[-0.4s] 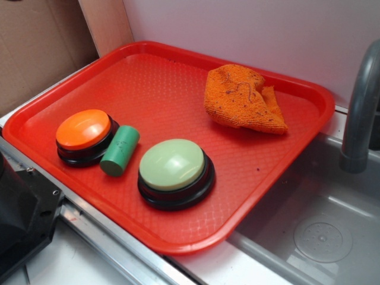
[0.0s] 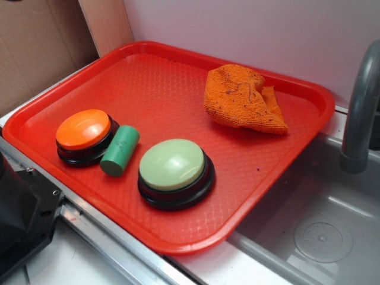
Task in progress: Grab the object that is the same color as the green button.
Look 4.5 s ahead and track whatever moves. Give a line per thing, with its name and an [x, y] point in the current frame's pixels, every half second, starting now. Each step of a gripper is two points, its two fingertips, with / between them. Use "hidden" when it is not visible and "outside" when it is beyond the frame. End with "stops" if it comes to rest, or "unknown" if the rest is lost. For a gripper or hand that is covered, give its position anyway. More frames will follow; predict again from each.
green cylinder block: [120, 151] [120, 151] [120, 151] [120, 151] [120, 151] [121, 151] [123, 150] [125, 148] [124, 108] [117, 52]
robot's right gripper: outside/[20, 1] [6, 28]/[51, 24] [52, 75]/[106, 68] [82, 117]/[133, 106] [89, 147]/[140, 135] [99, 163]/[149, 151] [107, 171]/[155, 159] [116, 167]/[151, 158] [117, 127]/[153, 122] [111, 58]/[146, 61]

